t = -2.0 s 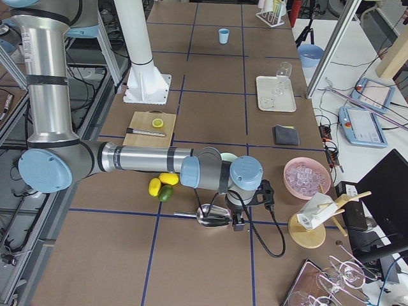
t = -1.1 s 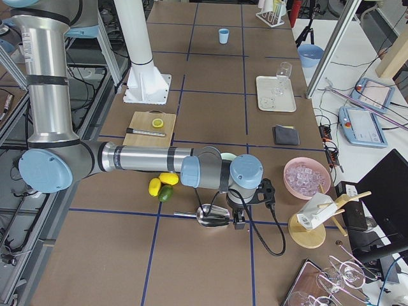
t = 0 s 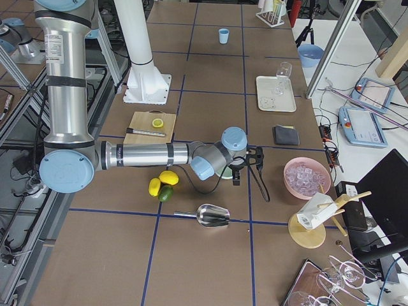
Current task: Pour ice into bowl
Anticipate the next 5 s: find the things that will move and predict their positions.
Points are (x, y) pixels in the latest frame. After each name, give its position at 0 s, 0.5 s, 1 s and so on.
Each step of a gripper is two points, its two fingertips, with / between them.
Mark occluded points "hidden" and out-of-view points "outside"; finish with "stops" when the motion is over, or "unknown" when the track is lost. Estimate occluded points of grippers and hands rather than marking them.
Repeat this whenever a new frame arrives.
pale green bowl: (226, 166) (226, 166) (226, 166) (226, 161) (226, 155) (226, 149) (225, 123) (223, 94) (222, 72) (220, 68) (218, 65)
robot's left gripper: outside outside outside outside/(230, 0) outside/(230, 1) (231, 2)/(228, 8) (224, 8)/(222, 13) (221, 11)/(219, 17) (217, 20)/(216, 26) (219, 24)/(219, 31) (221, 30)/(221, 37)
robot's right gripper: (237, 162)/(237, 181) (224, 169)/(224, 187) (220, 175)/(220, 188) (222, 169)/(221, 182) (223, 167)/(223, 175) (224, 156)/(224, 157) (230, 126)/(230, 127) (224, 99)/(224, 100) (215, 78)/(215, 78) (216, 71)/(216, 71) (216, 69)/(216, 69)

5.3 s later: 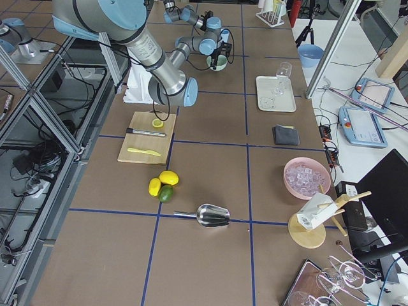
light blue cup: (224, 36) (224, 36) (224, 35) (227, 31) (229, 28) (230, 27) (229, 29) (227, 31) (224, 35) (221, 40) (222, 40)
robot's left gripper: (221, 31)/(221, 39) (222, 35)/(222, 42) (224, 35)/(224, 43) (226, 35)/(226, 41) (230, 30)/(231, 35) (233, 25)/(232, 30) (234, 24)/(232, 31) (231, 30)/(228, 38) (226, 36)/(224, 46) stops
robot's right gripper: (215, 68)/(214, 69) (216, 65)/(215, 70) (217, 60)/(214, 70) (217, 58)/(214, 68) (222, 56)/(219, 67) (227, 73)/(225, 86) (230, 89)/(230, 103) (227, 102)/(227, 117) stops

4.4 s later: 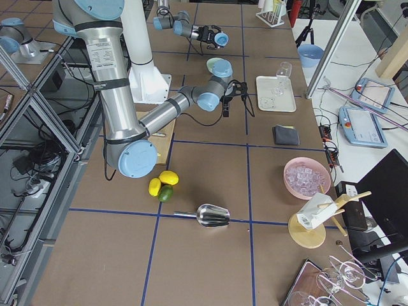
light blue cup: (221, 40) (222, 40) (222, 40) (223, 40) (223, 40) (223, 40) (221, 39) (220, 37) (222, 31) (224, 26) (225, 23)
robot's left gripper: (226, 35)/(224, 46) (227, 34)/(225, 44) (228, 34)/(226, 42) (228, 36)/(226, 42) (228, 37)/(226, 43) (228, 36)/(226, 42) (228, 34)/(224, 41) (227, 34)/(221, 41) (231, 31)/(224, 39) (232, 25)/(225, 33) (229, 23)/(223, 31)
robot's right gripper: (227, 101)/(227, 116) (227, 101)/(227, 115) (228, 100)/(227, 115) (228, 99)/(227, 114) (228, 99)/(227, 113) (228, 97)/(227, 112) (228, 96)/(227, 111) (228, 96)/(227, 110) (228, 94)/(227, 109) (227, 93)/(226, 108) (226, 90)/(225, 105)

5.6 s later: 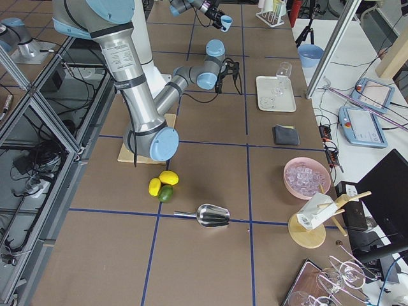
pale green bowl: (217, 66) (217, 66) (217, 66) (217, 65) (216, 65) (221, 59) (226, 58) (230, 63) (232, 67) (233, 71) (230, 84)
light blue cup: (226, 23) (227, 23) (228, 23) (229, 24) (230, 26) (230, 29) (227, 32) (223, 35) stops
robot's left gripper: (228, 23)/(225, 30) (229, 22)/(228, 28) (231, 22)/(230, 28) (231, 26)/(231, 30) (231, 27)/(232, 32) (232, 28)/(233, 32) (228, 32)/(228, 37) (225, 34)/(225, 40) (223, 29)/(222, 36) (222, 25)/(221, 31) (228, 18)/(226, 25)
robot's right gripper: (222, 79)/(220, 93) (219, 66)/(216, 79) (218, 64)/(215, 74) (215, 67)/(213, 75) (214, 72)/(213, 73) (217, 65)/(217, 65) (224, 67)/(224, 68) (227, 72)/(227, 72) (230, 75)/(230, 76) (231, 80)/(231, 80) (227, 91)/(227, 92)

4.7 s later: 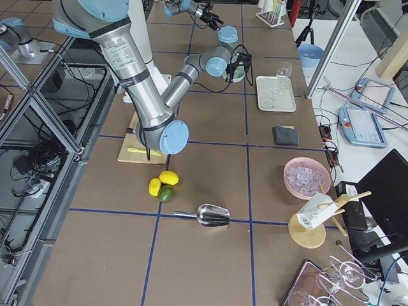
pale green bowl: (234, 73) (227, 92) (221, 110) (222, 136) (219, 147) (216, 159) (214, 168) (214, 168) (214, 168) (214, 168) hidden
robot's left gripper: (224, 22)/(223, 29) (231, 17)/(228, 24) (239, 15)/(236, 23) (245, 7)/(241, 16) (247, 4)/(243, 12) (247, 5)/(243, 14) outside/(246, 8) outside outside outside outside
robot's right gripper: (230, 84)/(230, 84) (224, 98)/(224, 99) (220, 121)/(220, 122) (224, 148)/(224, 148) (220, 171)/(220, 172) (215, 171)/(216, 177) (218, 167)/(220, 184) (228, 167)/(234, 185) (224, 168)/(227, 189) (223, 175)/(226, 197) (221, 183)/(223, 205)

